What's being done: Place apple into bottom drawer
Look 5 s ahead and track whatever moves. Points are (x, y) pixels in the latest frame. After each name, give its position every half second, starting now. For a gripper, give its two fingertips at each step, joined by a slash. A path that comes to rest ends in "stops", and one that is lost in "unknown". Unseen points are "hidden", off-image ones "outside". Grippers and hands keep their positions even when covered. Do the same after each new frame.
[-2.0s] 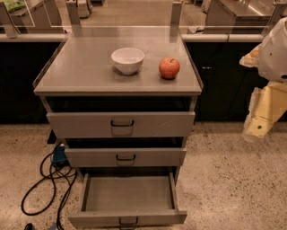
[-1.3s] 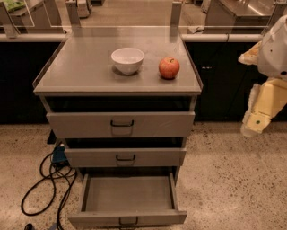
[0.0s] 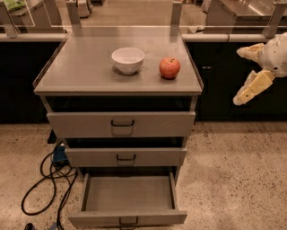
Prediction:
robot gripper: (235, 102)/(237, 52) (234, 104)/(237, 54) (225, 98)/(230, 52) (214, 69)/(226, 30) (214, 55)/(231, 19) (203, 56)/(217, 18) (187, 53)/(200, 10) (187, 54)/(200, 12) (187, 57)/(200, 18) (183, 66)/(196, 34) (176, 77)/(188, 48)

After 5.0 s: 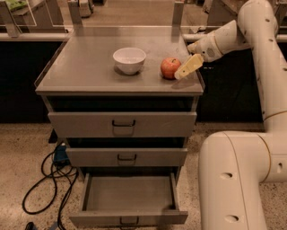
red apple: (170, 68) (170, 68) (170, 68) (170, 68) (170, 68) (170, 68) (168, 66) (186, 61) (216, 50) (221, 48) (227, 59)
robot gripper: (176, 77)/(188, 48) (169, 78)/(179, 49) (166, 80)/(176, 52) (164, 81)/(174, 55) (163, 78)/(172, 57) (162, 76)/(170, 59) (160, 74)/(168, 57) (178, 69)/(186, 51) (206, 60)/(217, 39) (211, 58)/(223, 36) (217, 71)/(227, 46)

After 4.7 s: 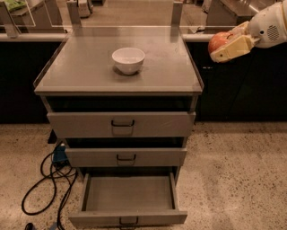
red apple: (223, 47) (230, 65) (242, 96) (253, 122) (256, 123) (240, 145) (224, 166) (205, 180) (197, 180) (195, 185) (187, 190)
robot gripper: (213, 57)/(224, 35) (220, 77)/(229, 51) (234, 109)/(237, 83) (246, 134)/(245, 110) (249, 136)/(248, 111) (233, 156)/(235, 134) (218, 177)/(222, 156) (198, 189)/(204, 171) (191, 189)/(196, 172) (189, 193)/(194, 176) (181, 198)/(187, 181)

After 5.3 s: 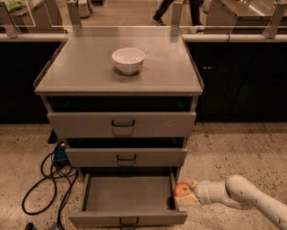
red apple: (183, 191) (178, 186) (173, 182) (169, 179) (169, 181) (166, 185) (155, 192) (155, 192) (154, 193) stops
robot gripper: (177, 199)/(183, 183) (171, 194)/(178, 178) (166, 190)/(173, 174) (163, 186)/(169, 171) (162, 188)/(169, 173) (159, 192)/(166, 178) (150, 199)/(157, 184) (150, 199)/(157, 184) (148, 200)/(155, 185) stops

